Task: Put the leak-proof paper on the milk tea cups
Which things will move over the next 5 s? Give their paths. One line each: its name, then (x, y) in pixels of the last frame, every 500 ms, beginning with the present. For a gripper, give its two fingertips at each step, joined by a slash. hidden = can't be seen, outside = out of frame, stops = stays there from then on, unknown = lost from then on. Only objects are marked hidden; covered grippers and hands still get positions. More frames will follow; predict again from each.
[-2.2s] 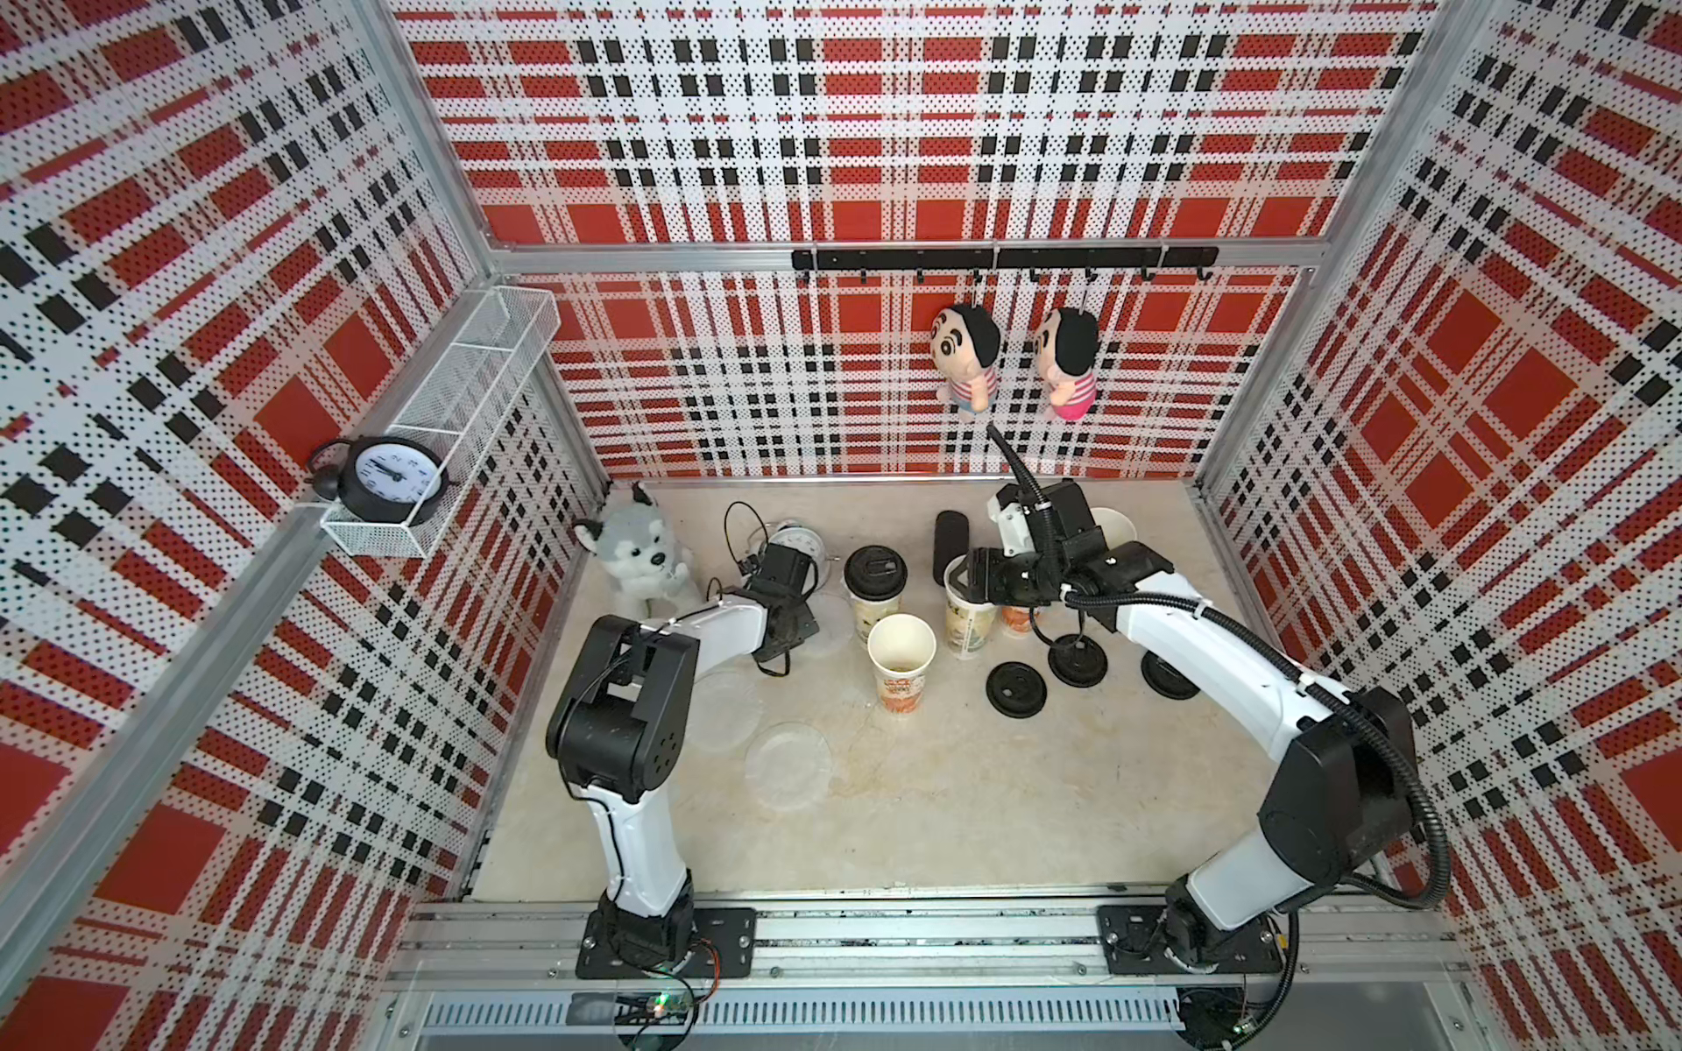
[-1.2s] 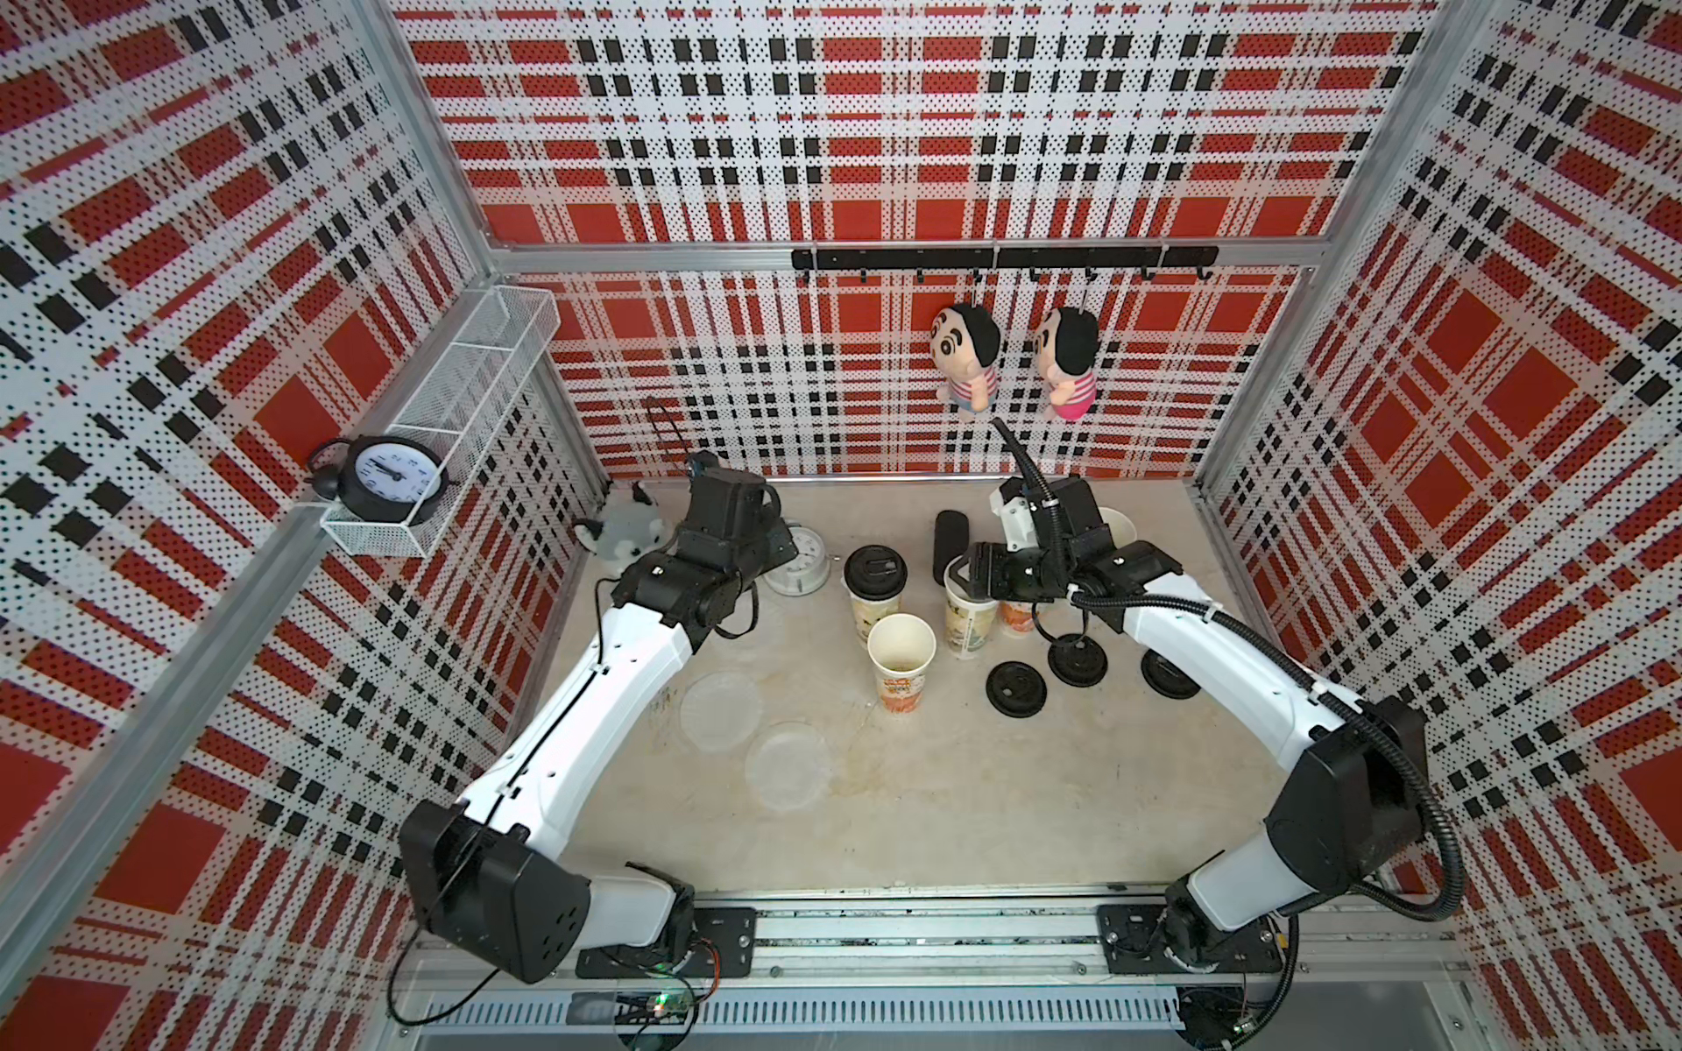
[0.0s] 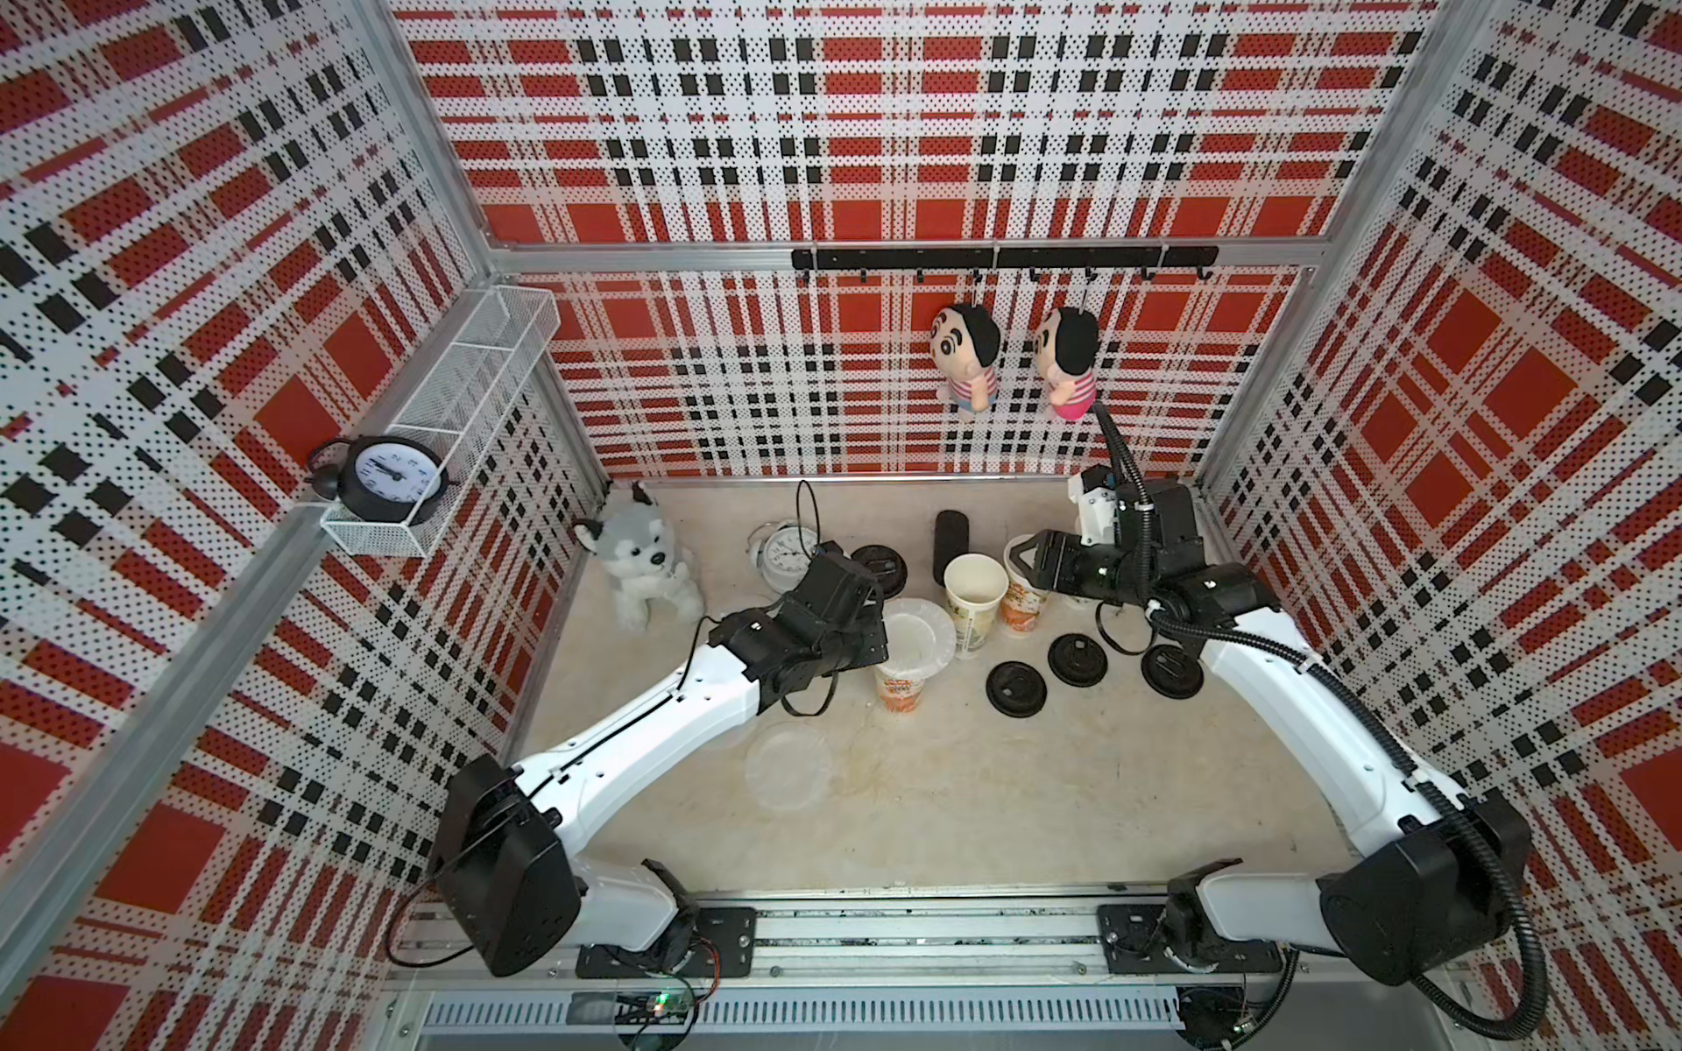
robot's left gripper: (872, 635)/(873, 635) (867, 636)/(868, 636) (867, 633)/(868, 632) (866, 636)/(867, 636) (862, 640)/(865, 639) (845, 642)/(876, 634) (807, 618)/(860, 602) (749, 569)/(809, 551) stops
robot's right gripper: (1014, 552)/(1045, 559) (1011, 555)/(1042, 561) (1010, 559)/(1040, 565) (1009, 561)/(1040, 567) (1009, 562)/(1040, 569) (1008, 562)/(1040, 569) (1024, 597)/(1072, 607) (1072, 648)/(1128, 664) (1063, 659)/(1118, 676) (1060, 651)/(1113, 669) (1057, 647)/(1105, 664)

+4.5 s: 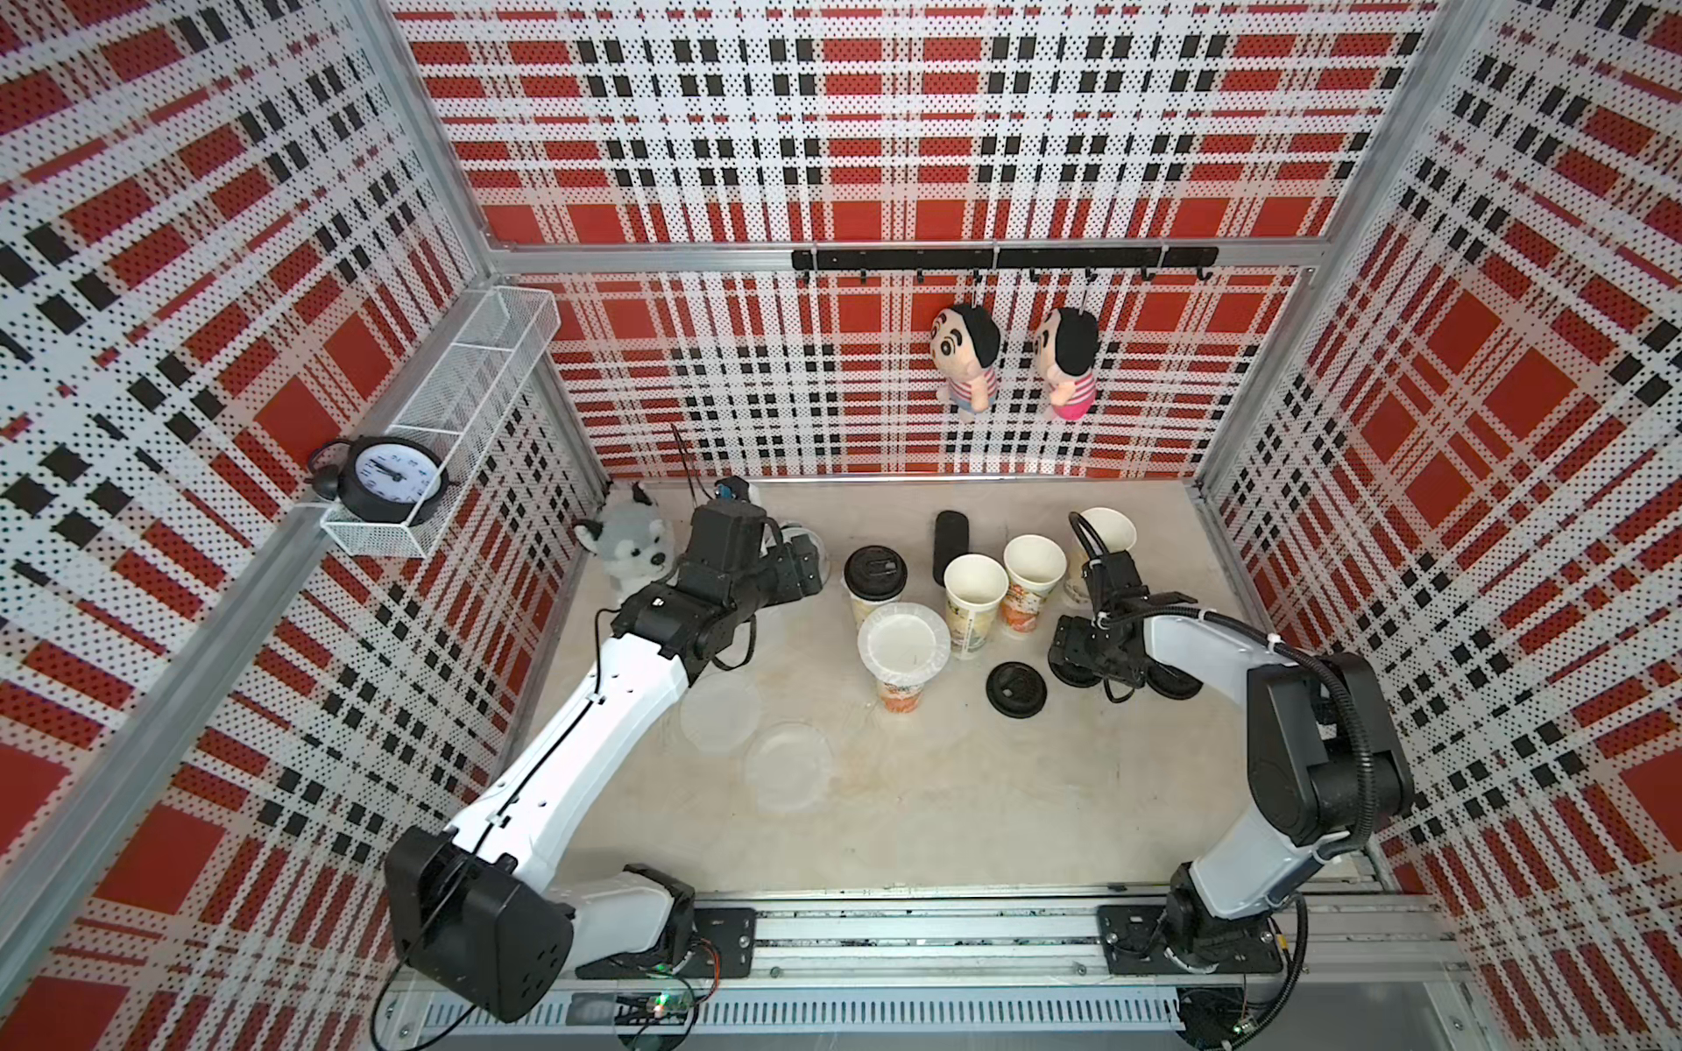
black plastic cup lid: (1014, 688) (1014, 688) (1011, 690) (1004, 694) (1004, 694) (1004, 694) (1004, 693) (1000, 692) (1016, 703) (1043, 721) (1048, 725)
robot's left gripper: (755, 566)/(814, 552) (757, 570)/(815, 557) (760, 573)/(817, 560) (757, 578)/(814, 565) (758, 580)/(815, 567) (759, 587)/(815, 575) stops
robot's right gripper: (1060, 651)/(1113, 669) (1057, 647)/(1105, 664) (1061, 648)/(1103, 662) (1087, 636)/(1134, 651) (1040, 661)/(1095, 671) (992, 691)/(1046, 701) (987, 687)/(1029, 697) (968, 677)/(1006, 689) (991, 692)/(1032, 706) (1021, 707)/(1069, 722) (1022, 712)/(1081, 724)

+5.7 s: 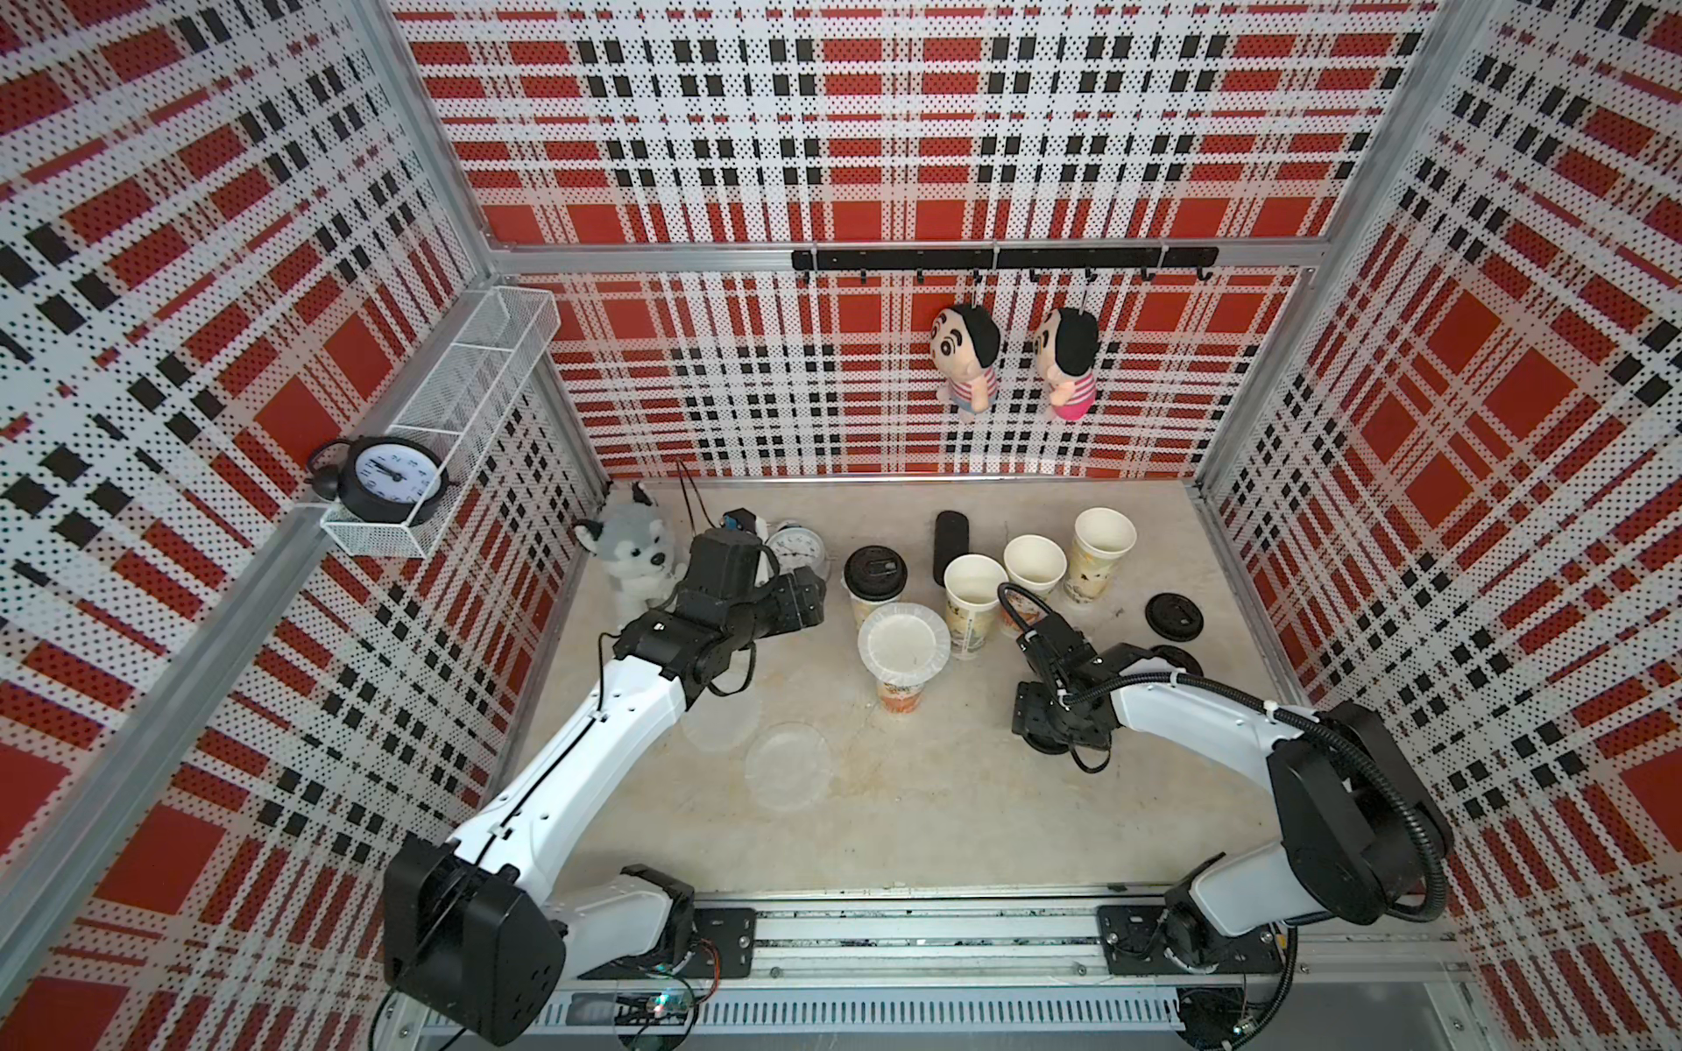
black plastic cup lid: (1046, 725) (1046, 725) (1045, 715) (1043, 678) (949, 633) (904, 631) stops
robot's right gripper: (1024, 719)/(1077, 730) (1026, 718)/(1079, 729) (1028, 718)/(1077, 728) (1025, 673)/(1074, 677) (934, 639)/(983, 623) (891, 640)/(936, 617) (881, 651)/(926, 626) (879, 655)/(927, 629) (877, 656)/(931, 626) (875, 655)/(934, 624) (879, 628)/(941, 603)

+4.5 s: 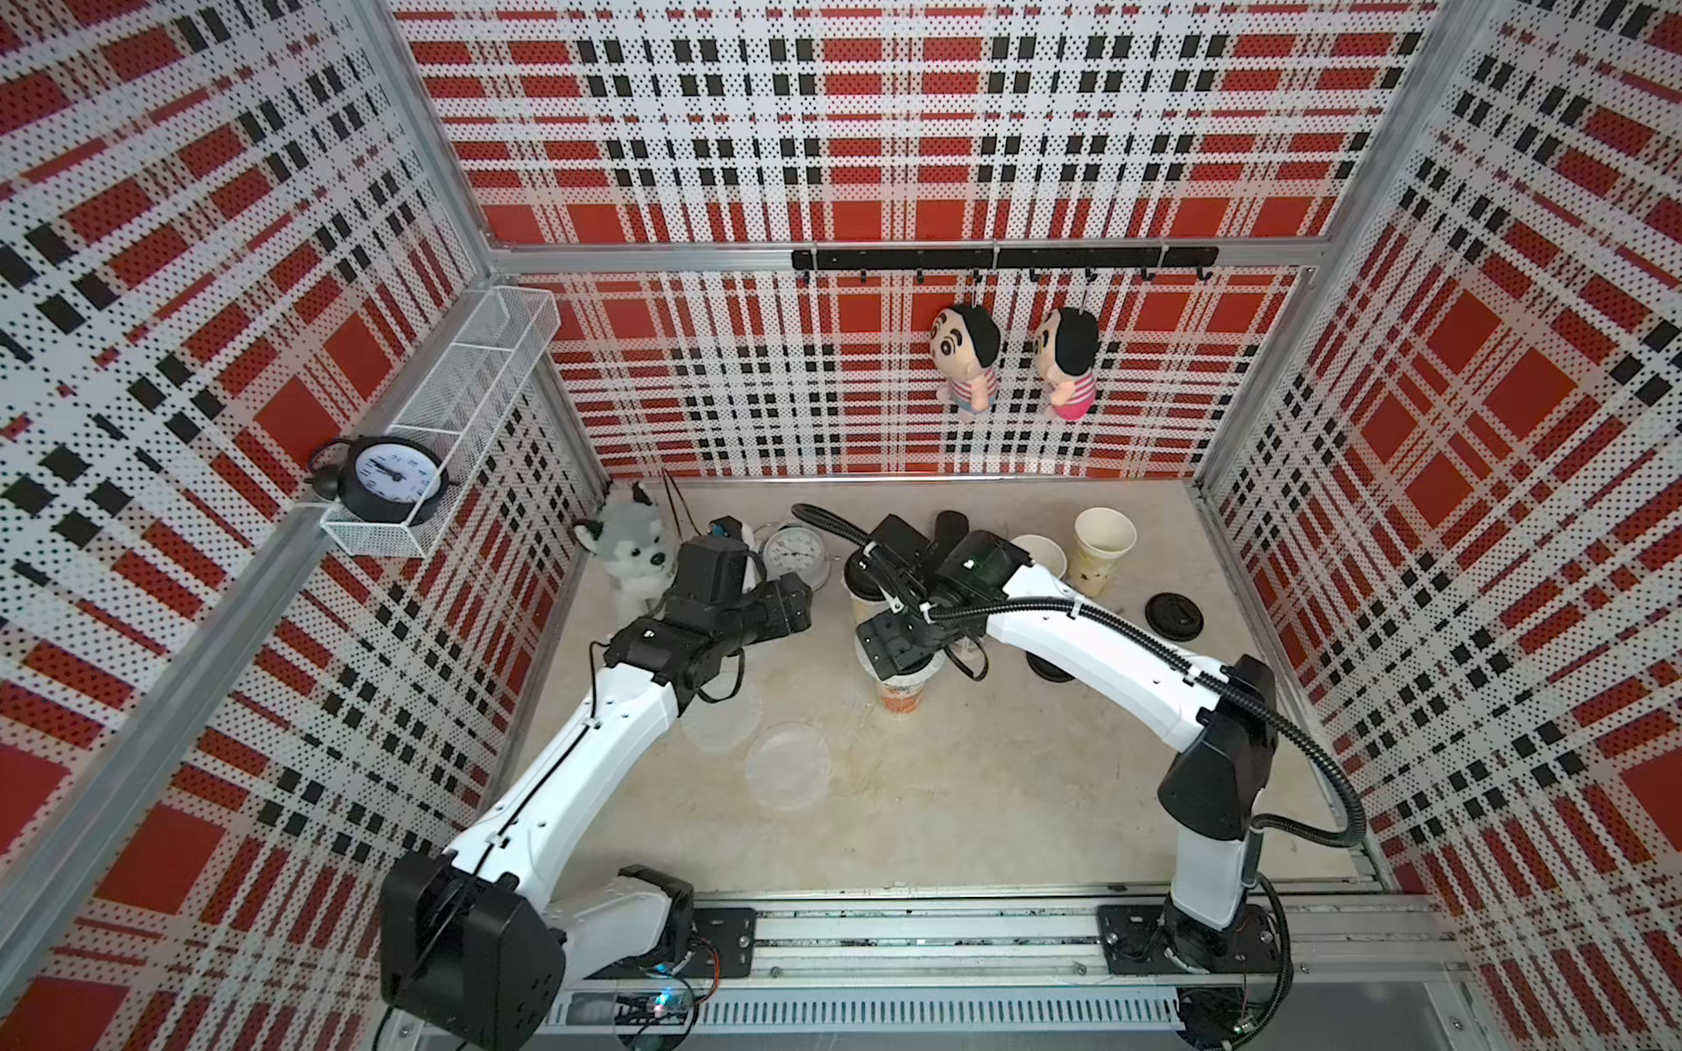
robot's left gripper: (756, 605)/(808, 592) (776, 605)/(830, 598) (834, 606)/(890, 615) (850, 628)/(904, 642) stops
robot's right gripper: (875, 655)/(934, 624) (879, 628)/(941, 603) (1002, 613)/(1065, 616) (1001, 629)/(1061, 636) (996, 630)/(1053, 637) (966, 639)/(1018, 644) (935, 631)/(979, 633) (933, 637)/(975, 639) (933, 642)/(973, 648) (939, 620)/(984, 623) (915, 624)/(958, 626)

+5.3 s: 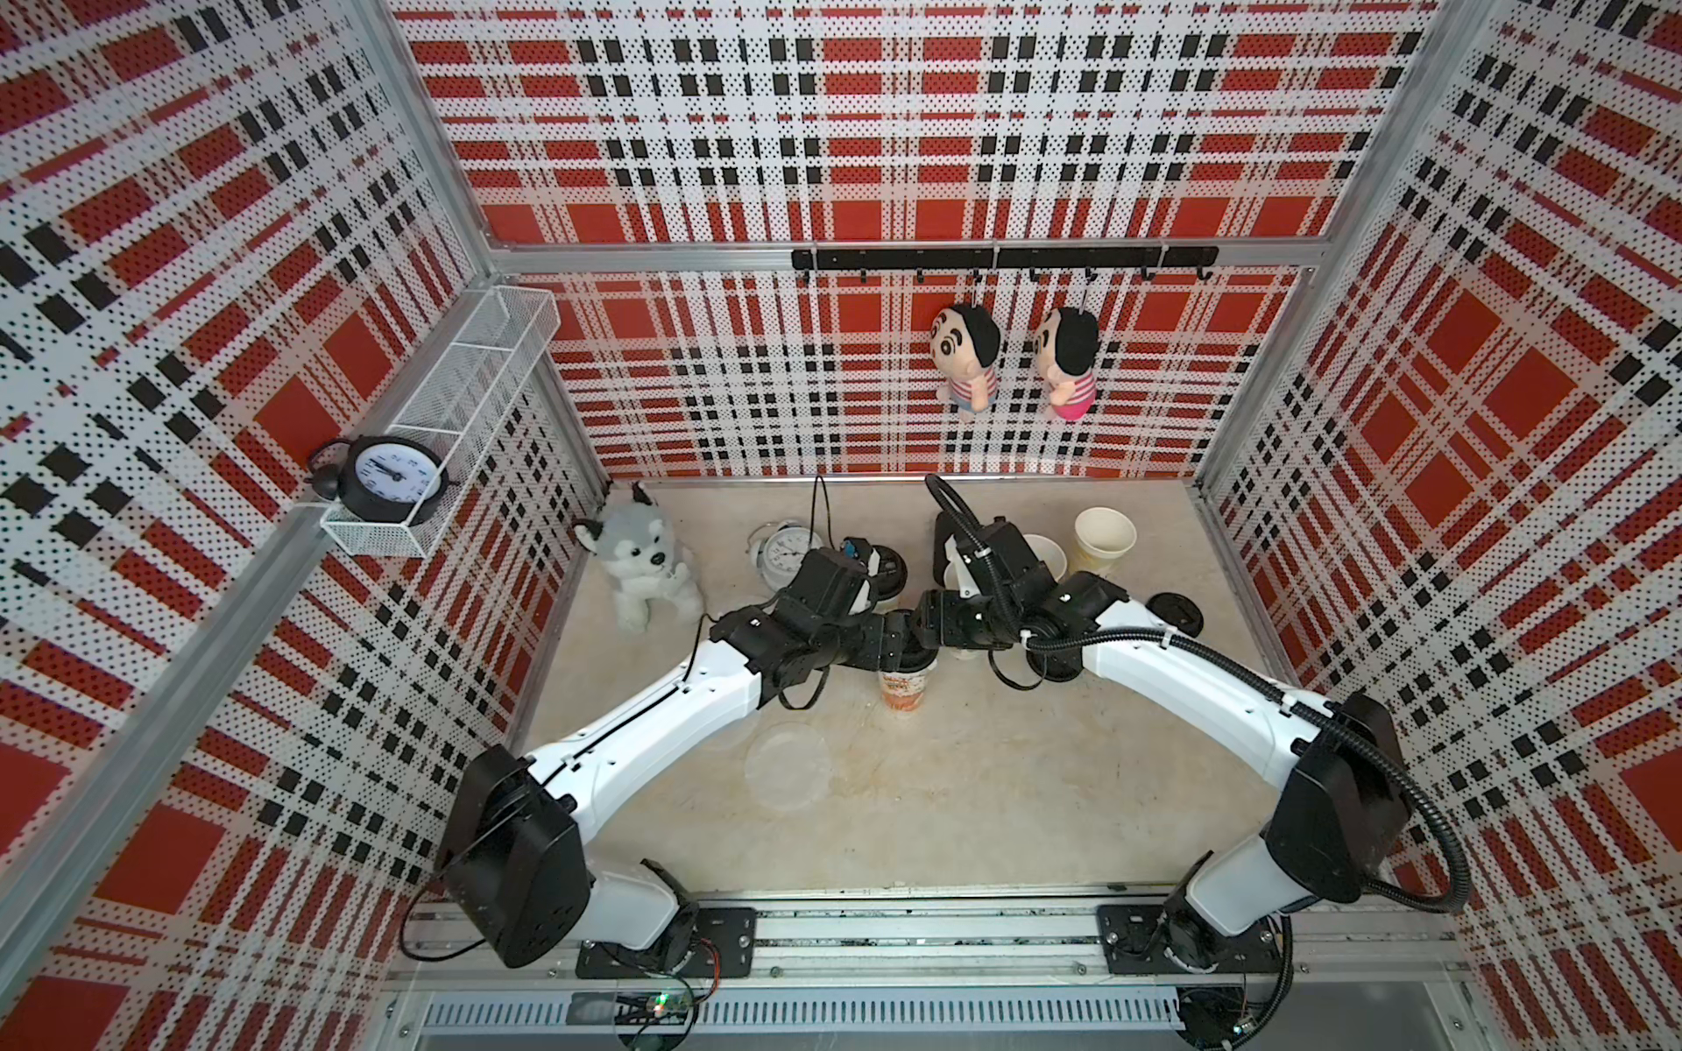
robot's left gripper: (854, 629)/(906, 638) (852, 626)/(904, 635) (850, 616)/(902, 626) (839, 623)/(879, 627) (835, 639)/(870, 641) (842, 635)/(876, 636) (845, 645)/(873, 644) (851, 654)/(876, 650) (850, 654)/(876, 649) (842, 636)/(879, 635) (835, 611)/(873, 610)

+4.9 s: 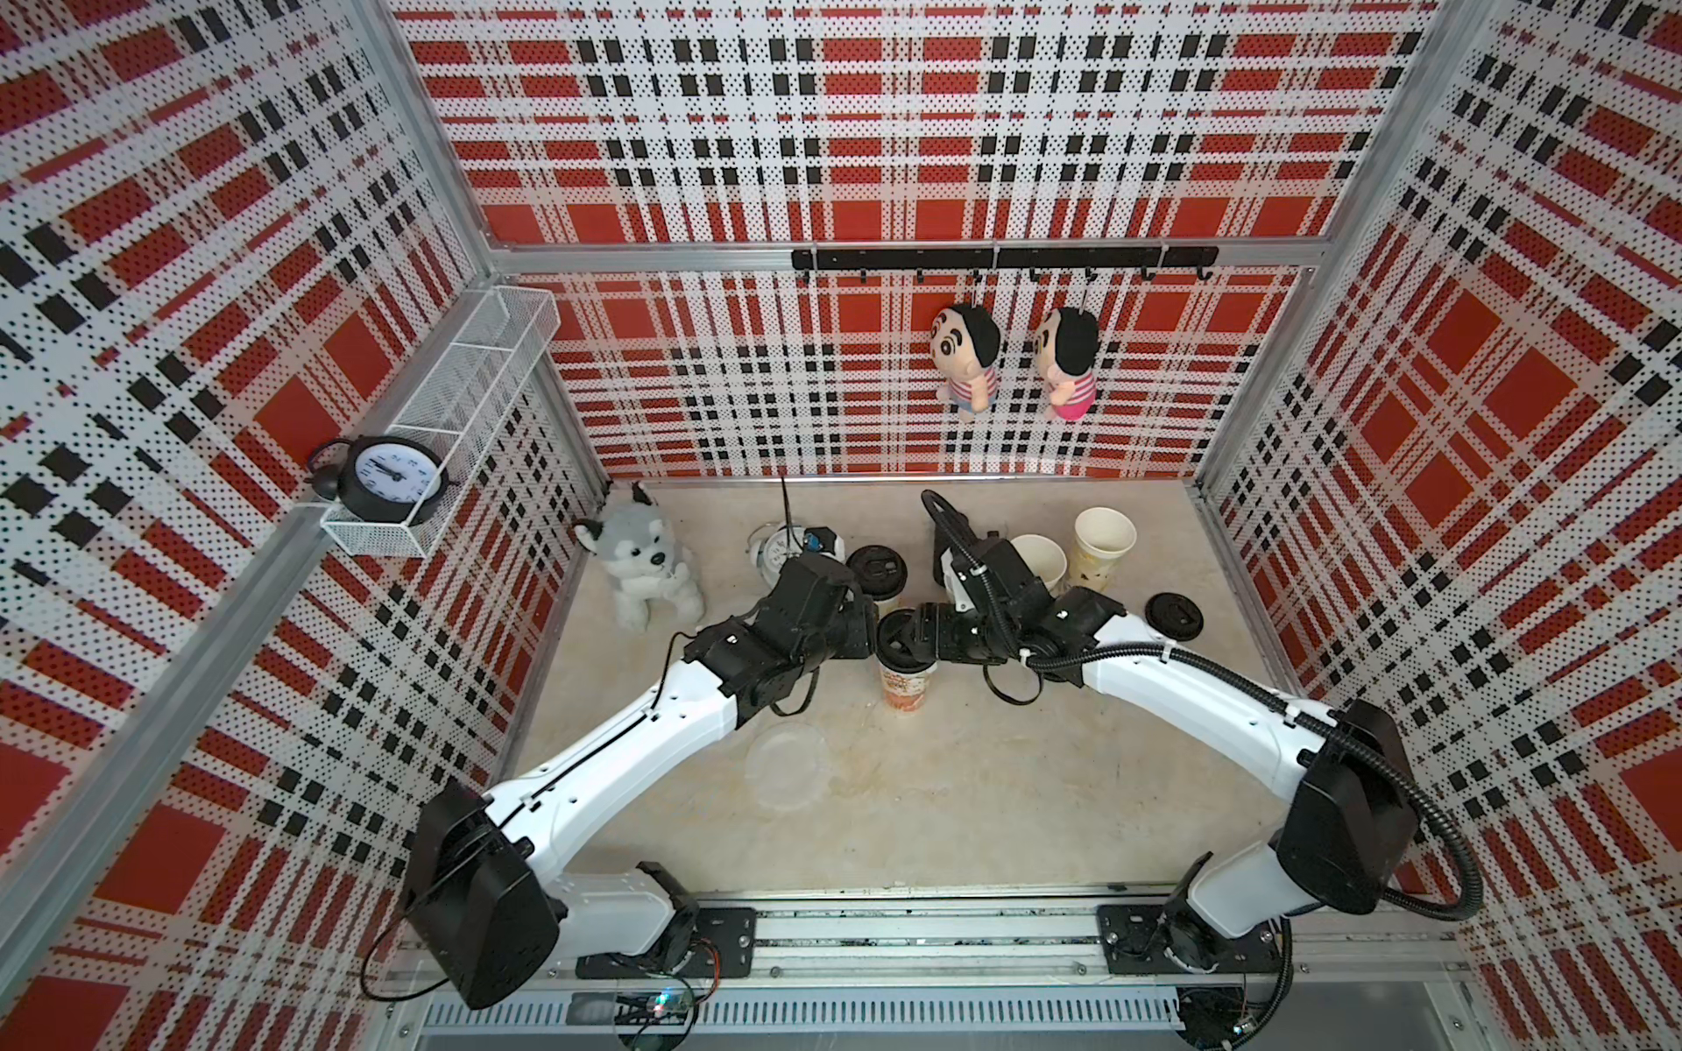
robot's left gripper: (837, 612)/(875, 611) (834, 611)/(872, 611) (861, 604)/(899, 606) (875, 624)/(912, 629) (873, 631)/(910, 636) (873, 632)/(909, 636) (869, 636)/(904, 638) stops
robot's right gripper: (904, 636)/(946, 640) (911, 622)/(956, 623) (936, 635)/(980, 638) (947, 641)/(991, 644) (942, 641)/(985, 644) (936, 643)/(975, 648) (927, 649)/(963, 658) (920, 650)/(957, 662) (918, 650)/(957, 666) (918, 651)/(959, 669) (917, 645)/(965, 657)

